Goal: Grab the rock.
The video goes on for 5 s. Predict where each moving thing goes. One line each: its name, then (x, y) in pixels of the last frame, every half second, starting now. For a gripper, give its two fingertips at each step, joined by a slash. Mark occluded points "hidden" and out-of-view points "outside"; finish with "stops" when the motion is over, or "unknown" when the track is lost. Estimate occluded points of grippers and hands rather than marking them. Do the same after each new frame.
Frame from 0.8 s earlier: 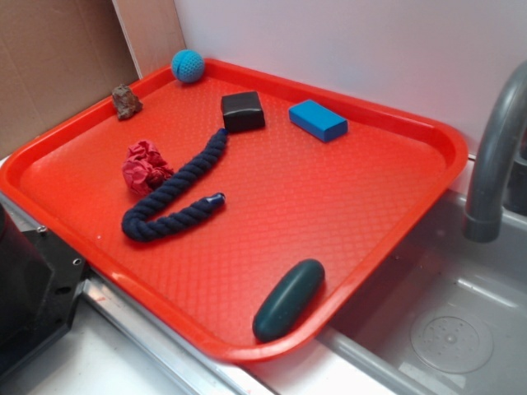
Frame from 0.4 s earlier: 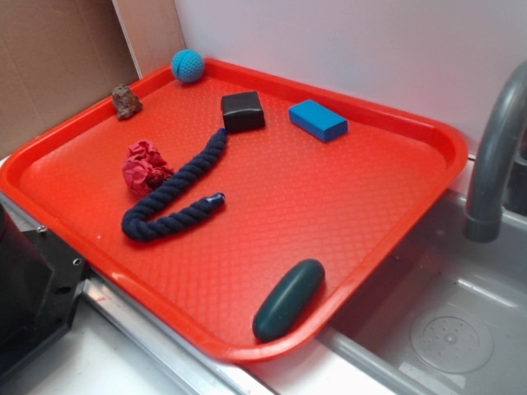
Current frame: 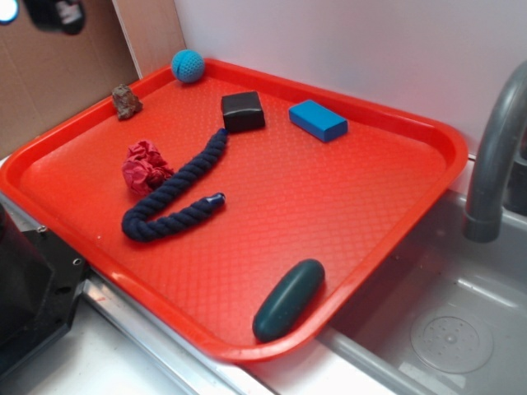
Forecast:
robot's right gripper: (22, 22)/(77, 29) (55, 38)/(118, 38) (60, 49)/(123, 47) (99, 107)/(154, 96) (105, 124)/(156, 113) (88, 115)/(139, 98) (92, 108)/(141, 91) (106, 107)/(153, 90) (114, 104)/(154, 89) (115, 103)/(149, 91) (99, 82)/(138, 72)

